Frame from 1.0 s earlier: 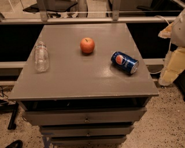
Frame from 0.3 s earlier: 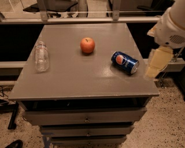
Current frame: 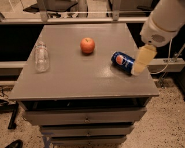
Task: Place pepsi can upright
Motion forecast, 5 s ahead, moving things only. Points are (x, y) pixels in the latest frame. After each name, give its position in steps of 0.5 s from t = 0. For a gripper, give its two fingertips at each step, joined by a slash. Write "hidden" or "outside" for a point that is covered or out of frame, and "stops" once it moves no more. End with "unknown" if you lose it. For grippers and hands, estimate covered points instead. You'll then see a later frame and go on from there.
blue Pepsi can: (125, 62) (125, 62) (125, 62) (125, 62) (125, 63) (125, 63) (123, 60) (119, 51) (114, 46) (114, 44) (116, 45)
robot gripper: (135, 73)/(142, 34) (122, 70)/(132, 38) (115, 70)/(127, 42) (112, 69)/(124, 46) (113, 68)/(123, 50) (114, 66)/(122, 53) (112, 62)/(119, 51) (109, 52)/(115, 41) (106, 45)/(110, 34) (108, 42)/(113, 31) (113, 42)/(118, 31)

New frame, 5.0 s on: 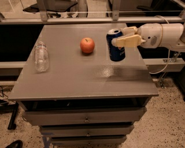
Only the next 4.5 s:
blue Pepsi can: (116, 45) (116, 48) (117, 52) (117, 55) (118, 58) (120, 60) (121, 63) (122, 63) (122, 63) (123, 64)
robot gripper: (113, 42)/(118, 31) (115, 47)/(119, 34) (116, 52)/(119, 38) (117, 56)/(120, 42) (118, 60)/(120, 45) (119, 63)/(121, 48) (121, 65)/(122, 50) (133, 79)/(129, 50) (143, 85)/(136, 52) (150, 85)/(143, 52)

